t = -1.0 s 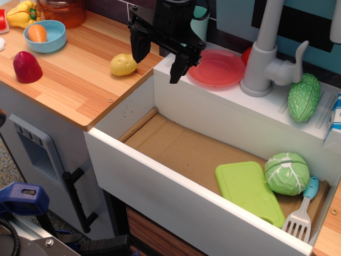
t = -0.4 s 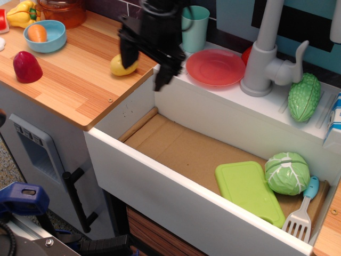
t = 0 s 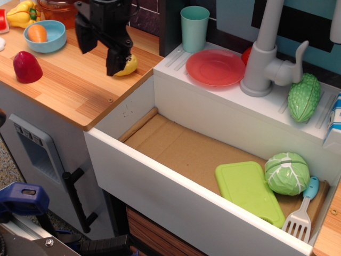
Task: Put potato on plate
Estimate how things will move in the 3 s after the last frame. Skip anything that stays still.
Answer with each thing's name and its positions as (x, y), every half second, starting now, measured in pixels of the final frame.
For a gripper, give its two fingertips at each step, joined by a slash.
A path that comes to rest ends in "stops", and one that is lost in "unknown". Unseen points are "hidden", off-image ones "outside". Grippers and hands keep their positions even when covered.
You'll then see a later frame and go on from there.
yellow potato: (124, 65) (124, 65) (124, 65) (122, 64) (122, 64) (150, 55) (214, 38)
black robot gripper: (84, 53)/(110, 75) (92, 49)/(116, 69) (94, 52)/(117, 68) (106, 58)/(128, 72) (112, 66)/(130, 77) (142, 58)/(158, 70) (202, 41)/(222, 55)

